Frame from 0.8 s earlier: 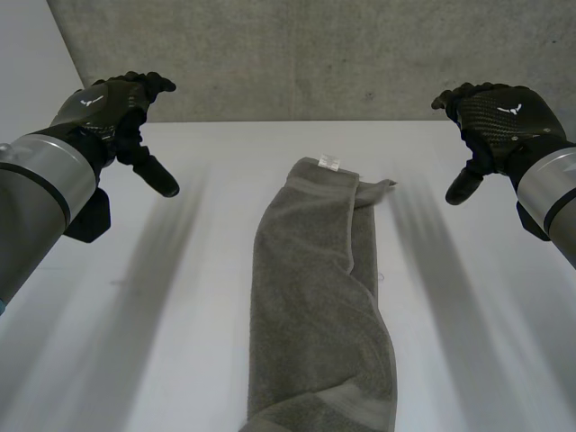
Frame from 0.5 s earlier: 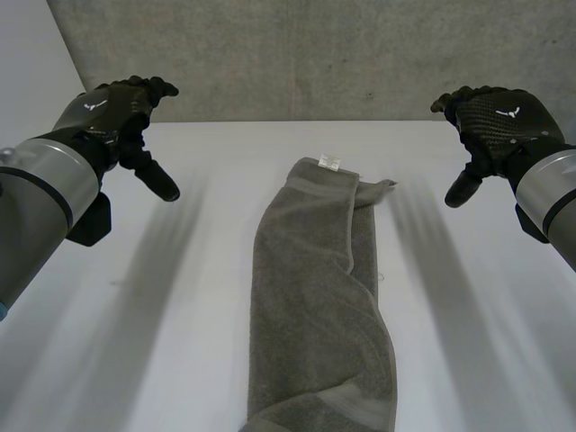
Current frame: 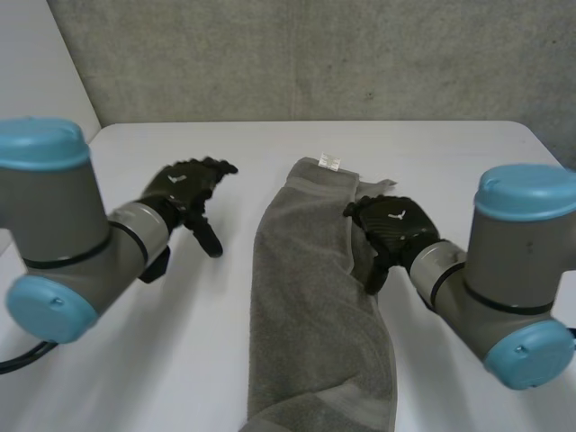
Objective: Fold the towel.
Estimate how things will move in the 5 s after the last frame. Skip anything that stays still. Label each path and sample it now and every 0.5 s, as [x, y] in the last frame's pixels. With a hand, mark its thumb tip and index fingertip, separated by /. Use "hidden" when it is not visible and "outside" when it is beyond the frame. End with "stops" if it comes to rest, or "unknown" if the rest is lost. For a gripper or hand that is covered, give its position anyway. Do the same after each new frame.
gray towel: [319, 306] [319, 306] [327, 292] [319, 296] [317, 298] [317, 298] [317, 299] [318, 300] [318, 300] [329, 277] [344, 249]
left hand: [217, 253]/[236, 171] [246, 294]/[275, 233] [264, 260]/[285, 229] [273, 373]/[301, 315] [268, 297]/[297, 233] [279, 260]/[310, 212] [280, 239]/[301, 217] [277, 227]/[293, 208] [280, 243]/[302, 210] [277, 217]/[295, 189] [271, 179]/[285, 161]
right hand: [371, 291]/[346, 214] [357, 300]/[345, 252] [361, 222]/[351, 201] [342, 270]/[322, 244] [382, 284]/[358, 224] [397, 294]/[372, 223] [395, 256]/[377, 222] [393, 242]/[378, 219] [387, 271]/[368, 228] [406, 248]/[389, 209] [432, 212]/[417, 183]

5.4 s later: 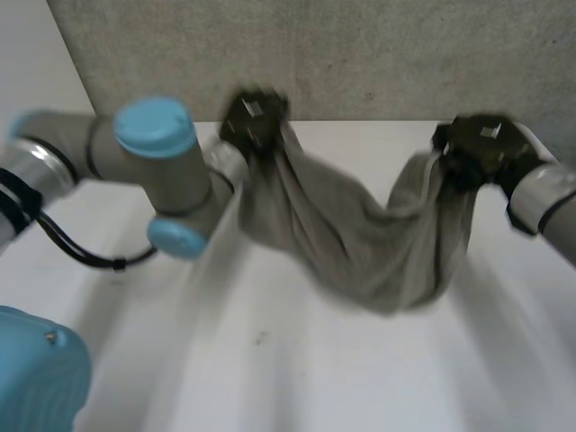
gray towel: [356, 227] [310, 181] [278, 250] [275, 257] [275, 257] [275, 257] [275, 258] [273, 259] [273, 259] [287, 250] [302, 249]
left hand: [267, 149]/[277, 139] [203, 200]/[211, 185] [177, 306]/[190, 262] [171, 299]/[193, 241] [165, 313]/[200, 272] [165, 317]/[203, 280] [165, 318]/[201, 282] [162, 313]/[186, 292] [144, 313]/[166, 292] [83, 267]/[98, 252] [115, 226]/[127, 220]
right hand: [452, 183]/[440, 163] [415, 191]/[403, 172] [432, 303]/[408, 272] [435, 308]/[409, 275] [434, 309]/[409, 276] [434, 311]/[409, 278] [434, 311]/[409, 278] [434, 312]/[408, 278] [434, 310]/[409, 277] [479, 269]/[457, 244] [467, 213]/[447, 198]

